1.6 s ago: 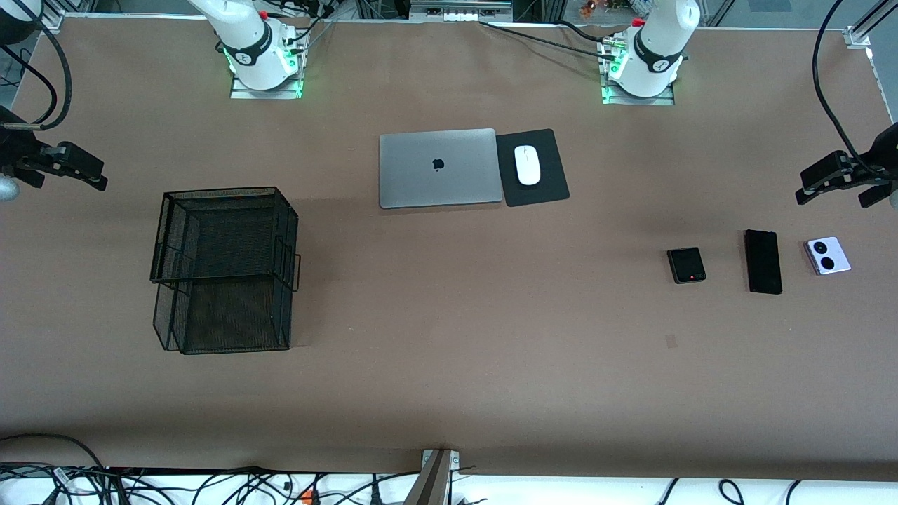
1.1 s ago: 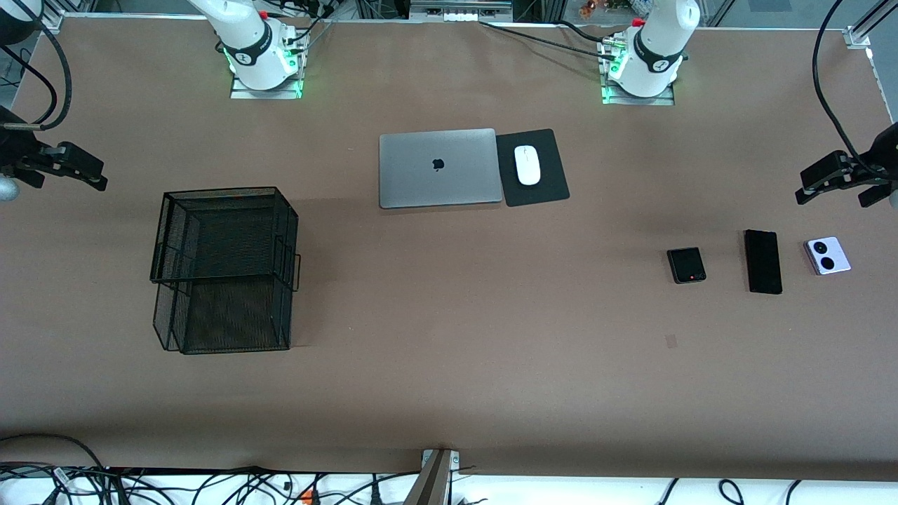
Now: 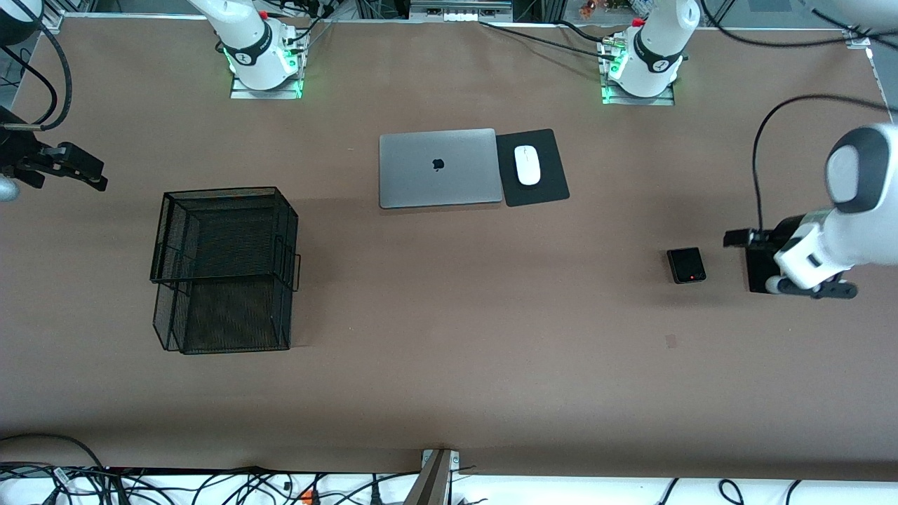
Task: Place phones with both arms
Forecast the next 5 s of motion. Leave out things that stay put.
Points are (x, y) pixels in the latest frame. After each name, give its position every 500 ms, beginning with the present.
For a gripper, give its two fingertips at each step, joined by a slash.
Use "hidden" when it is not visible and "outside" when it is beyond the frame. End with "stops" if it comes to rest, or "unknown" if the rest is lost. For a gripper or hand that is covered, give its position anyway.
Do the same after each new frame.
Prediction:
small black flip phone: (686, 265) (686, 265) (686, 265) (686, 265) (686, 265) (681, 262) (632, 267) (527, 261) (480, 264) stops
robot's left gripper: (726, 242)/(770, 245) (706, 269)/(747, 272) (683, 273)/(721, 275) (672, 269)/(708, 272) (668, 266)/(699, 268) (666, 262)/(696, 264) (617, 269)/(651, 269) (507, 263)/(539, 263) (466, 266)/(495, 266) stops
robot's right gripper: (44, 183)/(102, 187) (45, 183)/(102, 186) (55, 182)/(110, 185) (56, 182)/(111, 184) (62, 173)/(117, 175) (57, 173)/(112, 176) (55, 174)/(111, 176) (57, 176)/(112, 177) (57, 179)/(113, 181) stops

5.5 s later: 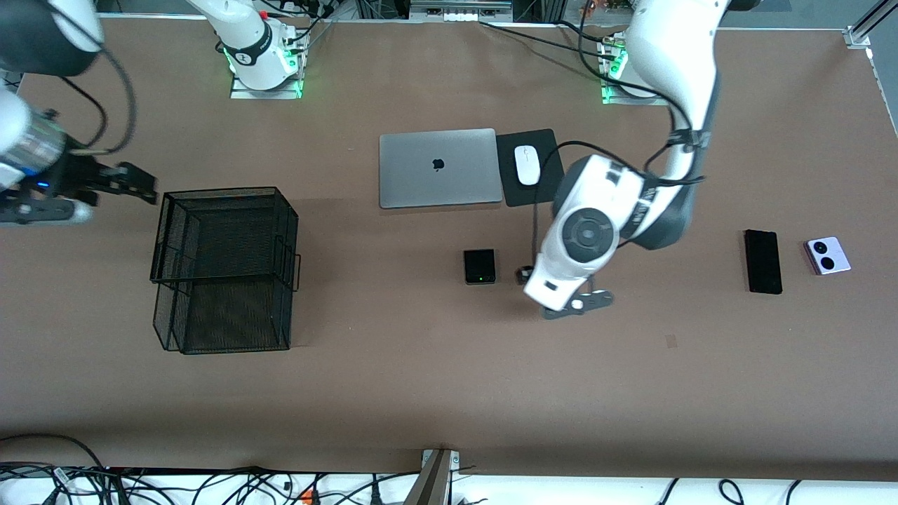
small black flip phone: (480, 265) (480, 265) (480, 265) (480, 265) (480, 265) (480, 265) (480, 265) (478, 265) (456, 261) (339, 240) (209, 224)
robot's left gripper: (531, 278)/(571, 268) (625, 281)/(667, 268) (702, 284)/(747, 275) (728, 290)/(773, 289) (736, 295)/(778, 299) (741, 298)/(781, 304) (762, 289)/(800, 294) (756, 281)/(793, 284) (750, 270)/(786, 274) (744, 265)/(779, 269) (746, 266)/(776, 269)
robot's right gripper: (99, 202)/(153, 201) (264, 226)/(312, 228) (376, 230)/(419, 235) (445, 240)/(484, 242) (461, 248)/(498, 247) (461, 261)/(498, 259) (461, 267)/(496, 266) (461, 271)/(491, 270) (439, 262)/(473, 263) (338, 241)/(379, 241) (191, 232)/(232, 231)

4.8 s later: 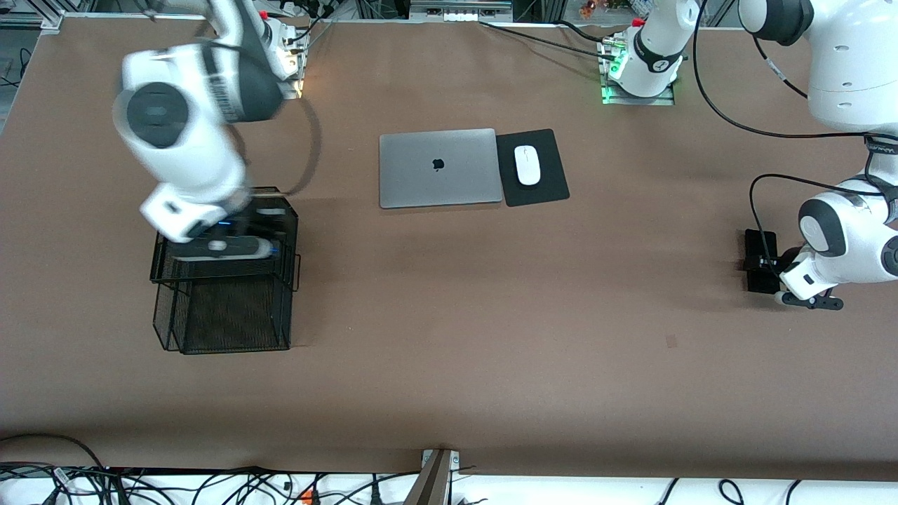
small black flip phone: (233, 227) (164, 220) (187, 226) (190, 230) stops
long black smartphone: (763, 261) (764, 261) (763, 265) (704, 261) (645, 257) (558, 256) (492, 263) (475, 265) stops
robot's left gripper: (747, 266)/(776, 269) (746, 266)/(776, 269) (750, 269)/(780, 274) (733, 272)/(766, 278) (644, 267)/(678, 273) (537, 263)/(572, 265) (477, 271)/(508, 269) (460, 273)/(489, 270) (457, 271)/(488, 268) (471, 271)/(509, 267) (553, 276)/(596, 265)
robot's right gripper: (236, 238)/(278, 237) (140, 225)/(178, 222) (165, 227)/(200, 225) (170, 230)/(206, 229) (146, 233)/(191, 231) (108, 218)/(159, 216) (99, 216)/(150, 215) (101, 218)/(152, 216) (126, 220)/(175, 220) (157, 225)/(205, 227) (239, 242)/(284, 247)

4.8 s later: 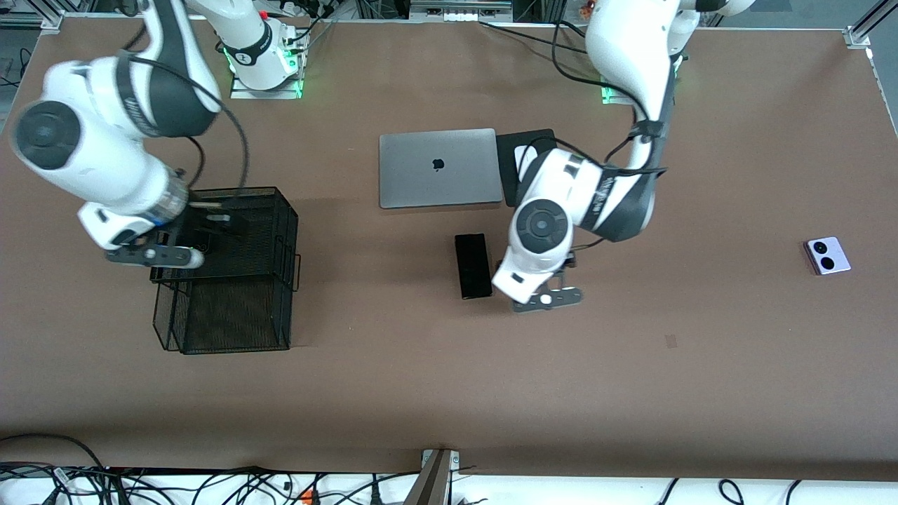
long black smartphone: (473, 265) (473, 265) (473, 265) (473, 265) (473, 265) (473, 265) (473, 265) (473, 265) (472, 263) (468, 259) (454, 240)
robot's left gripper: (510, 273)/(551, 266) (615, 277)/(662, 267) (745, 278)/(797, 267) (802, 272)/(855, 263) (831, 266)/(881, 259) (824, 260)/(865, 258) (820, 260)/(859, 257) (821, 255)/(859, 252) (808, 257)/(842, 254) (811, 260)/(841, 257) (812, 264)/(843, 263)
robot's right gripper: (190, 234)/(237, 237) (301, 247)/(344, 253) (394, 246)/(433, 253) (453, 251)/(492, 252) (460, 263)/(497, 257) (454, 271)/(490, 266) (453, 270)/(489, 266) (457, 271)/(485, 268) (456, 270)/(484, 268) (453, 261)/(482, 259) (439, 239)/(473, 239)

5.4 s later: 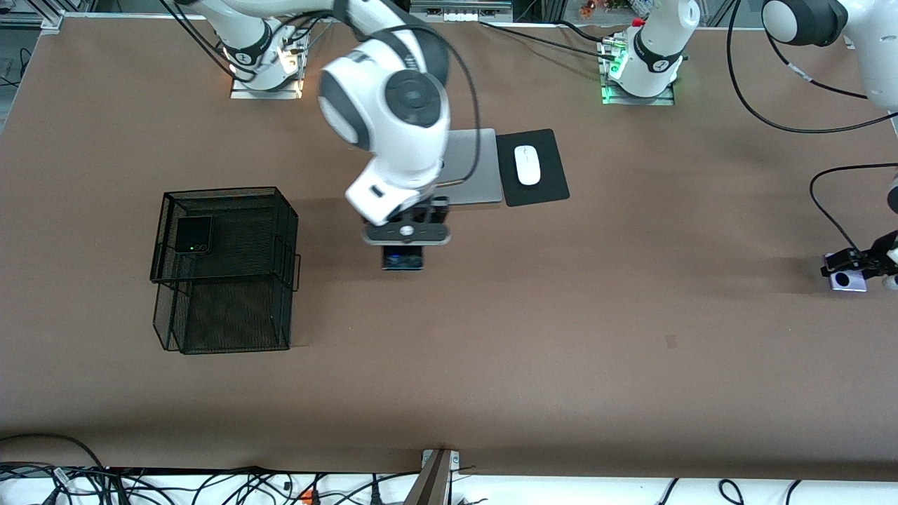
long black smartphone: (404, 231) (256, 230) (221, 230) (238, 233) stops
lilac flip phone: (845, 274) (880, 276) (883, 274) (852, 279) (750, 289) (659, 294) (575, 298) (491, 303) hidden hidden hidden
robot's left gripper: (826, 273)/(859, 277) (860, 273)/outside (862, 271)/outside (828, 275)/(871, 281) (725, 290)/(769, 293) (618, 296)/(657, 298) (526, 300)/(563, 299) (472, 303)/(505, 302) (452, 296)/(483, 297) (447, 287)/(478, 288) (441, 283)/(478, 286)
robot's right gripper: (382, 230)/(420, 231) (245, 233)/(284, 232) (204, 231)/(239, 230) (218, 233)/(252, 233) (221, 235)/(258, 235) (217, 235)/(258, 235) (182, 218)/(229, 220) (158, 208)/(209, 210) stops

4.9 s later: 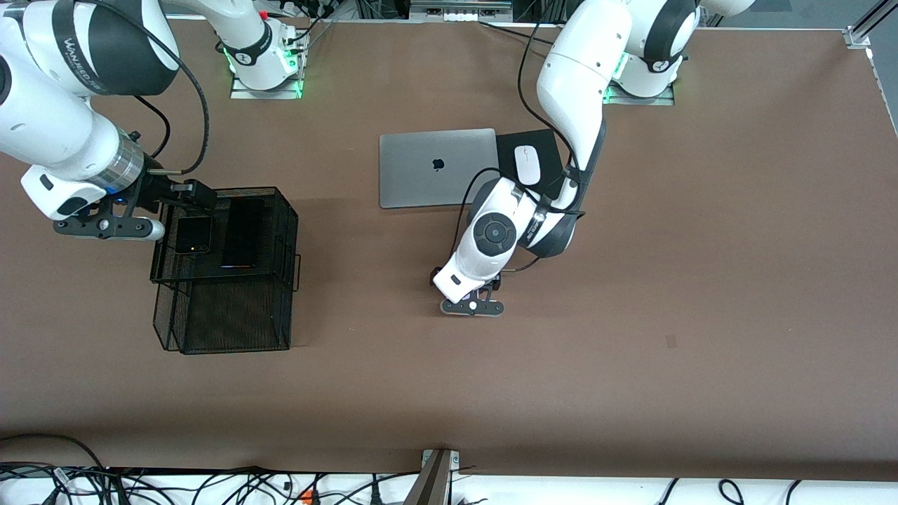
robot's left gripper: (441, 285)/(478, 287) (491, 266)/(532, 267) (627, 266)/(673, 270) (669, 240)/(720, 245) (730, 215)/(785, 221) (754, 208)/(810, 212) (755, 195)/(812, 198) stops
robot's right gripper: (158, 209)/(209, 211) (196, 221)/(246, 223) (323, 226)/(369, 226) (418, 244)/(459, 242) (441, 255)/(479, 252) (438, 274)/(477, 274) (439, 286)/(475, 292) (443, 284)/(479, 288) (443, 284)/(479, 287) (445, 287)/(476, 289) (438, 284)/(470, 287)

